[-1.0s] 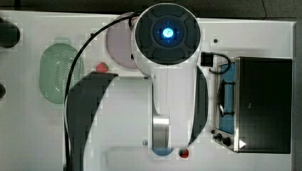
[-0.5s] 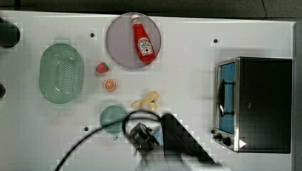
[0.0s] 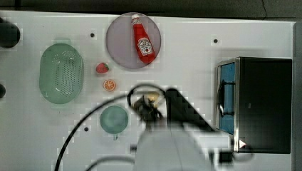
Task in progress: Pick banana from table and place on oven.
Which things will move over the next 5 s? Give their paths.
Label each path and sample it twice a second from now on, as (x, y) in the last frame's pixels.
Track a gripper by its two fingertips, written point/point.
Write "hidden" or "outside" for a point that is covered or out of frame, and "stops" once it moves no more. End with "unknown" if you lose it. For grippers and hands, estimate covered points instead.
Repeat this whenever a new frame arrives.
yellow peeled banana: (147, 101) (147, 101) (147, 101) hidden hidden hidden hidden hidden (200, 96) (249, 102) (276, 106)
gripper: (174, 132)/(149, 105) (166, 120)/(150, 102) (157, 113)/(142, 98) (152, 111)/(138, 99) (151, 112)/(141, 103) (147, 105)/(142, 100) (150, 105)/(144, 99) (158, 110)/(148, 100) (190, 116)/(181, 106) (250, 118)/(242, 110) (293, 125)/(283, 119)

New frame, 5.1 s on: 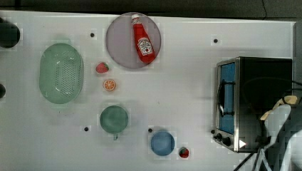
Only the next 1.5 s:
yellow peeled banana: (281, 107) (258, 100) stops
gripper: (293, 122)/(281, 116) (293, 112)/(269, 102) (285, 117)/(258, 106) (273, 121)/(242, 96)

